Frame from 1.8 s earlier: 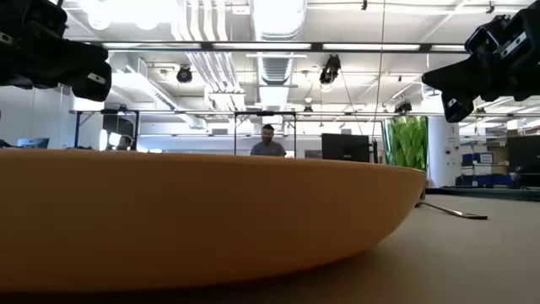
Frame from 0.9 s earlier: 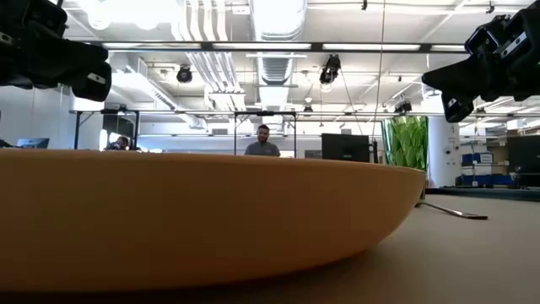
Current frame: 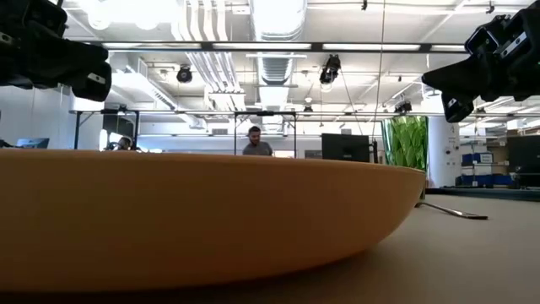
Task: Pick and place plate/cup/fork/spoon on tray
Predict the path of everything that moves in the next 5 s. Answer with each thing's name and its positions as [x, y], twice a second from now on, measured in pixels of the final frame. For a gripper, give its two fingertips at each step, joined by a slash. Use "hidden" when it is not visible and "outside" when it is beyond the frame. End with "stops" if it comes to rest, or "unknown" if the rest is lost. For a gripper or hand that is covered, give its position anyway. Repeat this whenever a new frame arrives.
robot's left gripper: [105, 58]/[105, 58] [105, 58]/[105, 58] [105, 58]/[105, 58] [116, 9]/[116, 9] outside outside [173, 13]/outside [177, 77]/[180, 61] [154, 157]/[162, 145] [175, 164]/[188, 151] [168, 177]/[181, 167]
robot's right gripper: [425, 91]/[425, 91] [419, 91]/[419, 91] [412, 87]/[412, 87] [419, 34]/[419, 34] [420, 33]/[420, 33] [420, 32]/[420, 32] [420, 32]/[420, 32] [420, 32]/[420, 32] [421, 27]/[421, 27] [424, 20]/[424, 20] [424, 20]/[424, 20]

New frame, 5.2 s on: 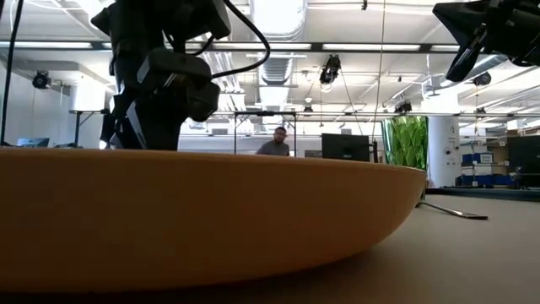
orange plate: [173, 216] [173, 216] [173, 216] [268, 205] [193, 102] [143, 137] [143, 155] [155, 170] [155, 177] [157, 181] [172, 182]
robot's left gripper: [162, 183]/[174, 173] [158, 183]/[170, 172] [156, 206]/[166, 197] [222, 146]/[222, 146] [149, 71]/[149, 71] [99, 107]/[99, 107] [92, 150]/[92, 150] [98, 168]/[98, 168] [92, 187]/[92, 187] [91, 188]/[92, 188] [99, 179]/[110, 176]

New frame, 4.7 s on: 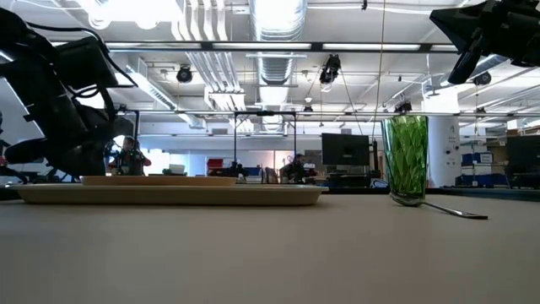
orange plate: [159, 182] [181, 182] [203, 182] [208, 182] [208, 182] [207, 181] [195, 179] [150, 177] [143, 180] stops
beige tray: [170, 194] [170, 194] [170, 194] [170, 194] [170, 194] [168, 194] [164, 194] [156, 195] stops
robot's left gripper: [96, 184]/[102, 183] [135, 145]/[145, 139] [130, 125]/[139, 121] [125, 170]/[136, 168] [140, 179]/[160, 174] [150, 194]/[164, 190] [134, 181]/[135, 181] [92, 177]/[92, 177] [77, 184]/[86, 184] [105, 160]/[118, 158] [170, 94]/[178, 86]
robot's right gripper: [421, 26]/[421, 26] [420, 27]/[420, 27] [407, 7]/[407, 7] [380, 20]/[380, 20] [381, 3]/[381, 3] [381, 3]/[381, 3] [381, 5]/[381, 5] [381, 5]/[381, 5] [381, 5]/[381, 5] [382, 8]/[382, 8] [403, 23]/[403, 23]

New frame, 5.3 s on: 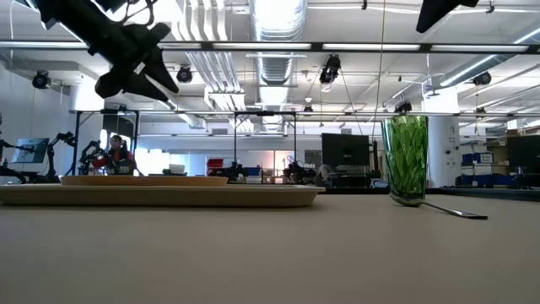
robot's left gripper: [167, 99]/[175, 91] [166, 90]/[174, 81] [165, 81]/[172, 71] [166, 82]/[173, 72] [166, 82]/[173, 72] [166, 82]/[173, 72] [166, 82]/[173, 71] [165, 88]/[173, 78] stops
robot's right gripper: [413, 34]/[414, 34] [396, 61]/[403, 63] [393, 98]/[400, 100] [400, 116]/[406, 119] [407, 107]/[410, 111] [413, 123]/[416, 127] [412, 130]/[415, 134] [406, 126]/[409, 130] [390, 115]/[393, 120] [394, 89]/[397, 93] [406, 102]/[410, 105]

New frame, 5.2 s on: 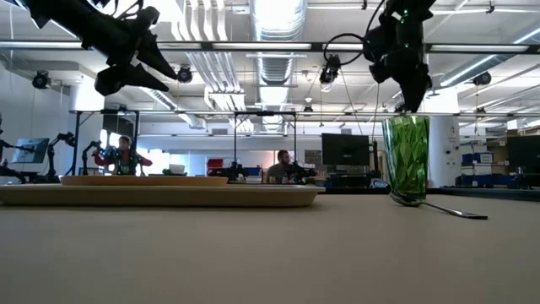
green drinking glass: [407, 160] [407, 160] [409, 159] [385, 133] [322, 89] [284, 111] [287, 134] [283, 140] [274, 137] [278, 142] [285, 150]
robot's right gripper: [408, 110]/[412, 113] [408, 123]/[412, 127] [417, 143]/[419, 145] [393, 127]/[393, 127] [327, 73]/[327, 73] [294, 108]/[294, 108] [298, 133]/[298, 133] [292, 129]/[292, 129] [285, 126]/[285, 126] [288, 132]/[288, 132] [293, 145]/[293, 145]

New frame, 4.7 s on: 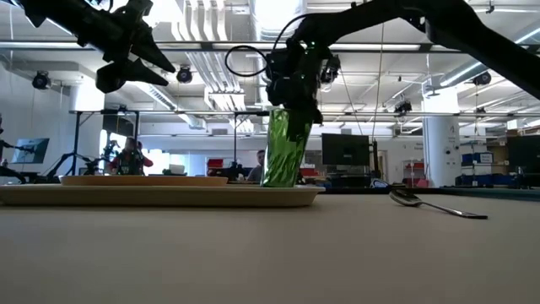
green drinking glass: [285, 150] [284, 150] [278, 149] [271, 151] stops
robot's right gripper: [294, 142]/[294, 142] [292, 145]/[292, 145] [290, 143]/[291, 144] [280, 123]/[281, 124] [280, 100]/[281, 101] [310, 33]/[310, 33] [312, 81]/[312, 81] [299, 137]/[299, 137] [304, 173]/[304, 173] [303, 189]/[303, 189] [322, 195]/[322, 195]

